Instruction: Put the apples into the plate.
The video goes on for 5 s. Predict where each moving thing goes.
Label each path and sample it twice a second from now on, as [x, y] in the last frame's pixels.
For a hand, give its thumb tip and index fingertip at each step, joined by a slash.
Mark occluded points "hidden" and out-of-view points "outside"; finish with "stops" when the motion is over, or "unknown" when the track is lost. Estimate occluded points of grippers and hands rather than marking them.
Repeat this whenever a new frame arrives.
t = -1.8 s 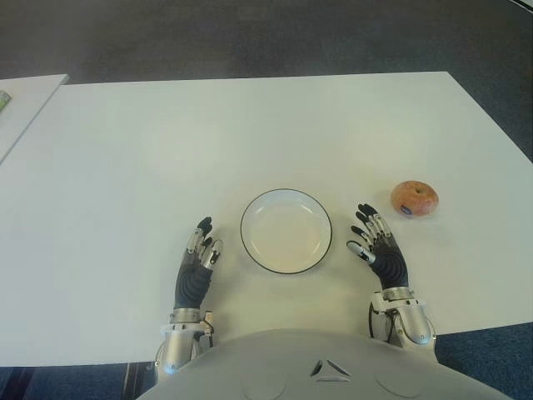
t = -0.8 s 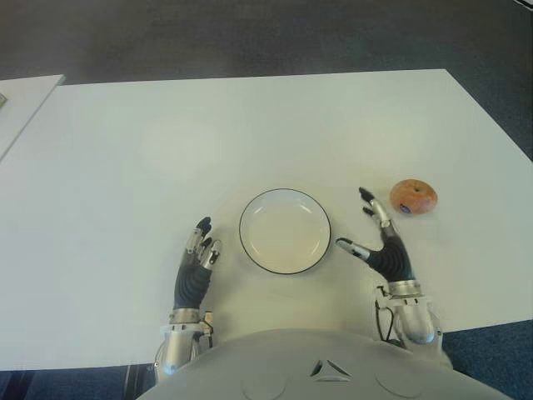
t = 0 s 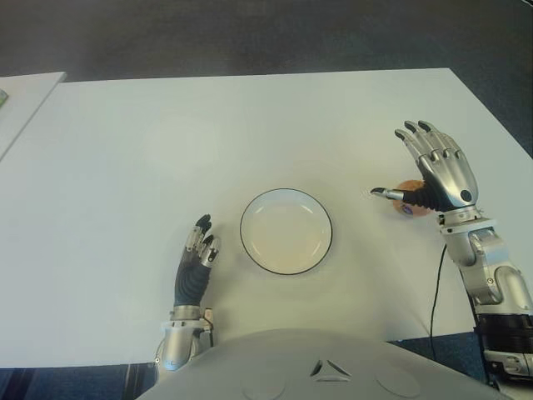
red apple: [415, 198] [415, 198] [415, 198] [415, 198] [413, 198] [411, 200] [409, 200] [407, 200] [403, 201] [399, 202] [390, 197]
right robot hand: [371, 192]/[396, 132] [382, 185]/[404, 135] [388, 188]/[410, 145] [393, 191]/[416, 155] [394, 196]/[418, 159] [391, 205]/[413, 167] [387, 208]/[411, 168] [384, 209]/[409, 168] [379, 210]/[401, 177] [374, 211]/[396, 182] [366, 209]/[387, 178]

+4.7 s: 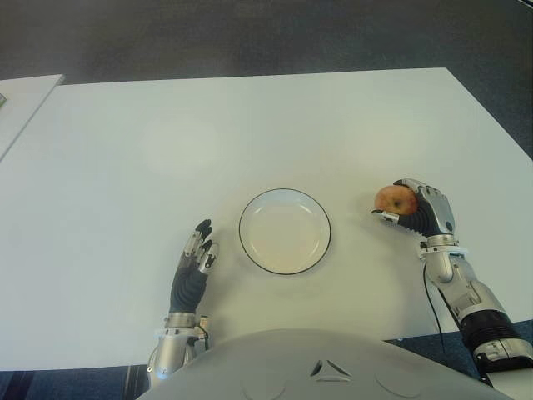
red apple: [396, 202] [386, 194] [377, 162] [321, 169] [285, 193] [279, 204] [281, 211] [287, 217] [289, 221] [290, 223] [290, 225]
left robot hand: [217, 244]/[209, 220] [216, 243]/[208, 219] [218, 240]/[210, 217] [220, 237]/[211, 214] [223, 235]/[213, 213] stops
right robot hand: [371, 212]/[394, 183] [362, 206]/[382, 175] [351, 181]/[370, 139] [299, 195]/[311, 146] [269, 221]/[271, 171] [266, 233]/[265, 183] [268, 240]/[267, 191] [273, 245]/[272, 197] [276, 248]/[275, 200] stops

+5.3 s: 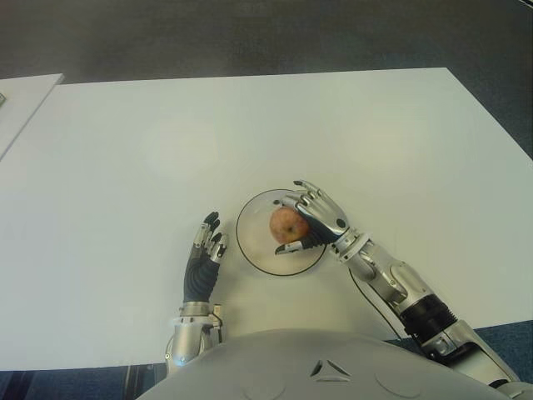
red apple: [290, 226] [290, 225] [291, 224] [294, 217] [293, 206] [294, 212] stops
right robot hand: [276, 252]/[274, 202] [275, 253]/[270, 193] [276, 249]/[272, 190] [288, 228]/[286, 177] [327, 190]/[320, 147] [362, 178]/[353, 150] [366, 189]/[357, 166] [361, 202]/[352, 180] [353, 212]/[347, 185] [344, 219]/[345, 186] [343, 225]/[343, 188]

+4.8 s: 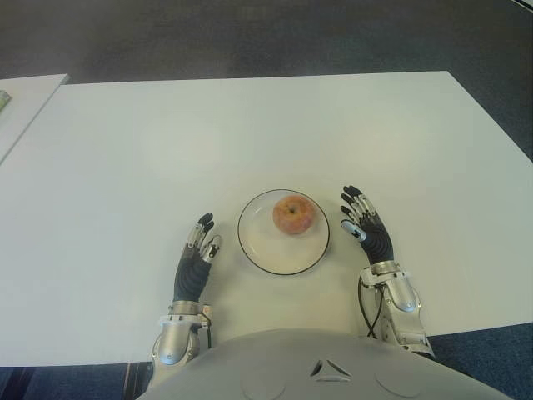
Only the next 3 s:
left robot hand: [218, 236]/[210, 214] [218, 238]/[209, 216] [214, 239]/[205, 215] [210, 239]/[199, 215] stops
right robot hand: [341, 223]/[344, 188] [344, 228]/[343, 190] [350, 231]/[349, 192] [357, 234]/[358, 194] [361, 242]/[366, 202] [362, 244]/[362, 209] [361, 243]/[362, 209]

